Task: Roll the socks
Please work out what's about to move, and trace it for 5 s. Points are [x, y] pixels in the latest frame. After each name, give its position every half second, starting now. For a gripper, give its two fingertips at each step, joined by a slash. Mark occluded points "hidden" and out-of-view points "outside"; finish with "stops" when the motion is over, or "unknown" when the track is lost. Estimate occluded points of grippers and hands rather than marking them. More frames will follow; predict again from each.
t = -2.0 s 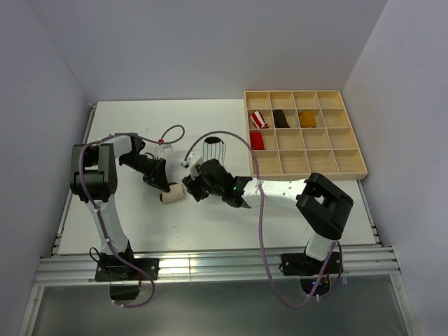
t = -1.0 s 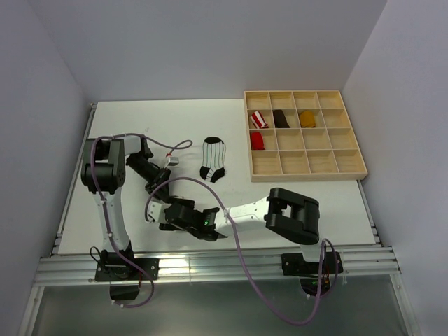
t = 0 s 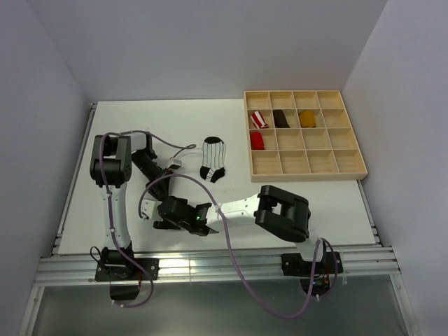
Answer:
beige and brown rolled socks: hidden hidden hidden hidden hidden [170, 193] [187, 181] [206, 161] [248, 134] [287, 132] [286, 137]
robot's left gripper: [167, 204]/[168, 203] [166, 203]/[167, 202] [166, 203]/[167, 203] [165, 199]/[167, 199] [162, 170]/[164, 170] [152, 150]/[153, 150] [150, 143]/[151, 143] [150, 143]/[151, 143] [150, 135]/[151, 135] stops
robot's right gripper: [169, 216]/[172, 202] [167, 215]/[170, 201] [165, 210]/[169, 198] [167, 205]/[168, 201] [167, 201]/[169, 197] [171, 197]/[173, 193] [187, 182]/[190, 179] [196, 163]/[200, 161] [256, 119]/[261, 118] [295, 130]/[300, 129] [299, 138]/[304, 136]

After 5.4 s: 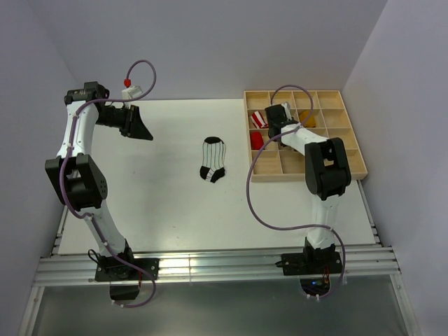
robot's left gripper: [152, 137]/[153, 138] [152, 137]/[153, 138] [152, 137]/[153, 138] [153, 137]/[155, 138] [161, 139]/[163, 140] [170, 140]/[171, 141] [171, 140]/[173, 141] [172, 142]/[174, 143] [174, 143]/[177, 145] [182, 159]/[186, 162] [191, 160]/[196, 169]
robot's right gripper: [296, 142]/[300, 141] [289, 143]/[293, 142] [280, 143]/[284, 142] [280, 145]/[284, 144] [279, 145]/[283, 145] [278, 145]/[286, 145] [278, 144]/[287, 145] [275, 144]/[286, 146] [276, 141]/[287, 143] [277, 137]/[288, 139] [278, 133]/[289, 135]

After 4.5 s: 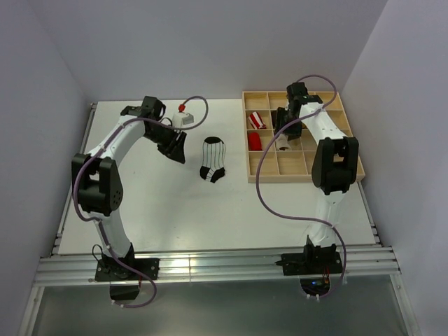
white socks with black stripes: [213, 160] [213, 160] [213, 160] [213, 160] [213, 160] [215, 161] [213, 169] [210, 176] [206, 180] [203, 184] [203, 185]
robot's left gripper: [181, 158]/[185, 162] [191, 160]/[196, 168] [206, 169]/[208, 182] [212, 174]/[214, 186] [214, 175]/[215, 183] [215, 178]/[215, 180] [212, 187]/[212, 187] [207, 196]/[207, 196] [203, 200]/[203, 200] stops
robot's right gripper: [276, 138]/[287, 140] [278, 132]/[289, 135] [278, 137]/[289, 140] [277, 142]/[286, 144] [276, 141]/[284, 142] [276, 141]/[283, 142] [276, 142]/[283, 143] [260, 157]/[267, 156] [219, 188]/[224, 184] [200, 199]/[204, 194] [203, 201]/[206, 197]

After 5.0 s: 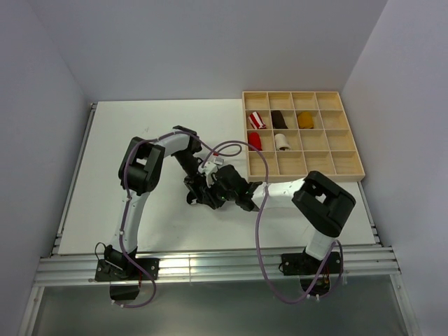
robot's left gripper: [202, 201]/[202, 201] [201, 201]/[201, 201] [201, 198]/[202, 198] [199, 177]/[200, 178] [185, 171]/[188, 174] [192, 187]/[195, 195] [196, 203]/[196, 212] [199, 205]/[200, 214] [202, 202]/[202, 211] [202, 200]/[202, 209] [203, 199]/[203, 206]

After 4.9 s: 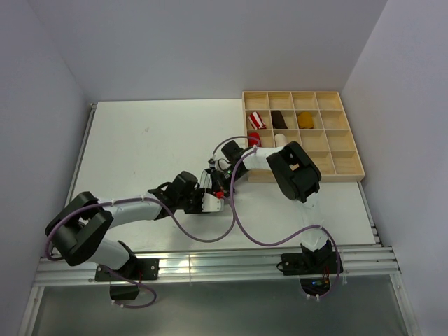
white socks with black stripes: [203, 190] [205, 188] [205, 189] [204, 202] [200, 204] [199, 206] [198, 207] [198, 207] [197, 202] [196, 200] [194, 196]
robot's left gripper: [203, 198]/[203, 206] [202, 204]/[202, 204] [204, 206]/[204, 206] [198, 219]/[198, 219] [193, 221]/[193, 221] [191, 223]/[191, 223] [191, 223]/[191, 223] [191, 223]/[191, 223] [192, 214]/[192, 214] [185, 184]/[186, 185] [182, 186]/[185, 192]
robot's right gripper: [210, 205]/[210, 205] [210, 204]/[210, 204] [214, 199]/[215, 199] [223, 187]/[225, 186] [200, 211]/[203, 207] [193, 223]/[197, 215] [193, 226]/[196, 219] [194, 223]/[197, 219] [197, 216]/[197, 216] [197, 214]/[197, 214] [194, 210]/[194, 210]

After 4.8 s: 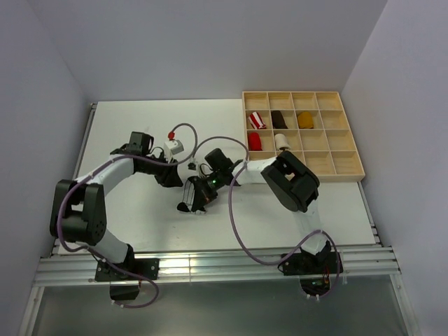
white socks with black stripes: [193, 196] [196, 197] [197, 198] [198, 198] [200, 197] [203, 195] [203, 197] [200, 200] [199, 200] [198, 198] [198, 195]
robot's left gripper: [180, 180]/[183, 184] [187, 193]/[189, 201] [193, 203]/[194, 212] [196, 206]/[196, 214] [198, 208]/[198, 209] [198, 206]/[199, 206] [198, 207]/[198, 208] [197, 211]/[197, 211] [196, 211]/[196, 211] [195, 210]/[195, 210] [195, 198]/[195, 198]
robot's right gripper: [193, 210]/[193, 210] [197, 210]/[197, 210] [199, 209]/[199, 209] [199, 209]/[199, 209] [201, 209]/[201, 209] [207, 201]/[211, 200] [219, 196]/[224, 195] [202, 213]/[208, 205] [197, 215]/[203, 207] [198, 209]/[198, 209] [199, 203]/[199, 203]

